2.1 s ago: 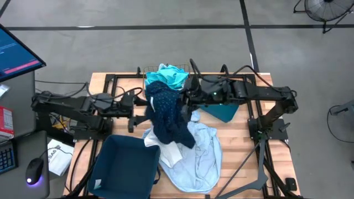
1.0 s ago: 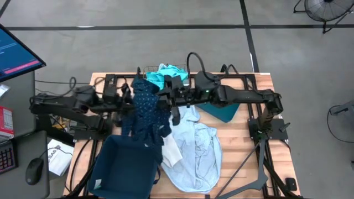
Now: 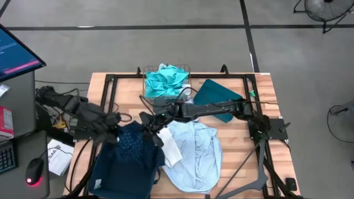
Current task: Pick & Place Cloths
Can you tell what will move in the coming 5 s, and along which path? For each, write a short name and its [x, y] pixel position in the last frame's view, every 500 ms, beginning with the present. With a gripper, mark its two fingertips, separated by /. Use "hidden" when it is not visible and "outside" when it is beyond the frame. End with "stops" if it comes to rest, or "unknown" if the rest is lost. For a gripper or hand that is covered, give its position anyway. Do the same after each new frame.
navy dotted shirt: [137, 146] [136, 149] [133, 157] [131, 161] [131, 162] [131, 162] [130, 163] [130, 164] [129, 164] stops
robot's left gripper: [125, 144]/[125, 144] [125, 160]/[125, 160] [109, 176]/[109, 176] [115, 173]/[115, 173] [112, 163]/[109, 168] [130, 136]/[130, 139] [132, 149]/[132, 150] [128, 164]/[128, 164] [136, 147]/[136, 147] [134, 143]/[134, 143] [134, 144]/[134, 144]
robot's right gripper: [136, 141]/[135, 141] [148, 150]/[145, 143] [153, 139]/[152, 127] [159, 138]/[159, 126] [166, 138]/[166, 126] [170, 140]/[170, 129] [172, 144]/[172, 133] [172, 145]/[172, 134] [176, 145]/[178, 135] [170, 161]/[171, 153] [157, 156]/[158, 151]

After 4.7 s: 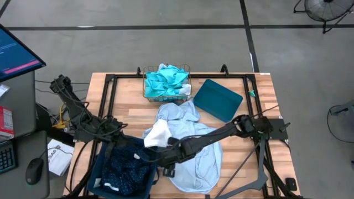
white cloth: [164, 144] [164, 144] [164, 144] [164, 144] [164, 144] [164, 144] [164, 144] [165, 145] [168, 137] [165, 94] [163, 84]
robot's left gripper: [134, 143]/[134, 143] [134, 144]/[134, 144] [141, 149]/[141, 149] [156, 137]/[156, 137] [163, 129]/[162, 134] [170, 126]/[168, 136] [170, 132]/[168, 142] [169, 135]/[169, 135] [168, 130]/[168, 130] [158, 81]/[158, 81] [164, 68]/[164, 68]
robot's right gripper: [164, 162]/[165, 156] [150, 151]/[151, 146] [154, 147]/[155, 143] [176, 141]/[176, 139] [185, 155]/[185, 153] [187, 160]/[188, 155] [187, 160]/[189, 154] [188, 160]/[189, 155] [187, 160]/[189, 155] [186, 156]/[187, 151] [186, 155]/[187, 150]

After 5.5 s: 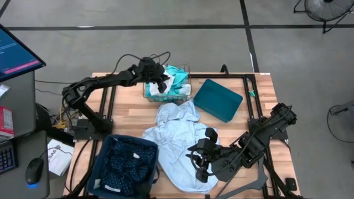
robot's left gripper: [169, 77]/[169, 77] [165, 72]/[165, 72] [166, 79]/[166, 79] [170, 81]/[170, 81] [173, 86]/[173, 86] [173, 90]/[173, 90] [174, 89]/[177, 89] [171, 77]/[178, 76] [178, 96]/[181, 106] [181, 117]/[183, 127] [180, 123]/[181, 131]
robot's right gripper: [186, 155]/[187, 150] [185, 154]/[187, 149] [183, 148]/[185, 143] [184, 151]/[186, 146] [186, 155]/[187, 149] stops

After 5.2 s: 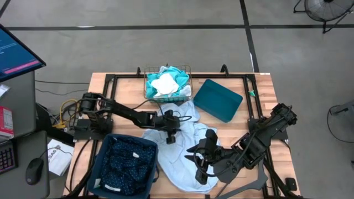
light blue shirt: [186, 147] [183, 141] [156, 117] [111, 113] [83, 144] [108, 154] [126, 157] [120, 161] [118, 163] stops
robot's left gripper: [180, 126]/[181, 128] [181, 117]/[181, 117] [140, 84]/[140, 84] [80, 85]/[80, 85] [51, 106]/[51, 106] [110, 131]/[110, 131] [141, 130]/[141, 130] [115, 165]/[115, 165] [114, 158]/[114, 158] [119, 157]/[119, 157] [124, 160]/[125, 162]
robot's right gripper: [185, 156]/[186, 151] [185, 156]/[186, 151] [184, 155]/[186, 150] [182, 146]/[184, 141] [182, 145]/[184, 140] [182, 145]/[184, 141] [184, 152]/[186, 147] [184, 151]/[186, 147] [182, 146]/[184, 142] [179, 144]/[181, 139] [177, 145]/[178, 139]

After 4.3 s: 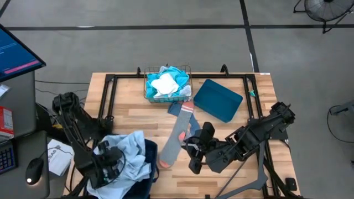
robot's left gripper: [119, 158]/[119, 158] [122, 159]/[122, 160] [123, 167]/[124, 170] [117, 177]/[115, 178] [111, 155]/[107, 157] [112, 166]/[111, 167] [101, 158]/[100, 162] [97, 157]/[94, 167] [94, 161]/[92, 171] [89, 162]/[89, 166] [101, 164]/[101, 164]
robot's right gripper: [181, 146]/[183, 141] [178, 145]/[179, 140] [176, 147]/[178, 137] [176, 151]/[178, 137] [178, 156]/[179, 142] stops

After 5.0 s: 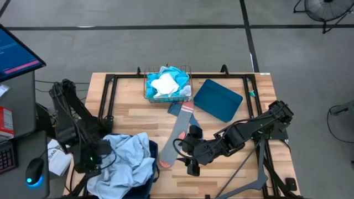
robot's left gripper: [101, 164]/[101, 164] [133, 150]/[133, 150] [125, 158]/[125, 158] [123, 165]/[124, 166] [117, 169]/[116, 171] [111, 186]/[110, 186] [129, 171]/[129, 172] [125, 170]/[121, 171] [106, 187]/[103, 190] [90, 195]/[89, 197] outside

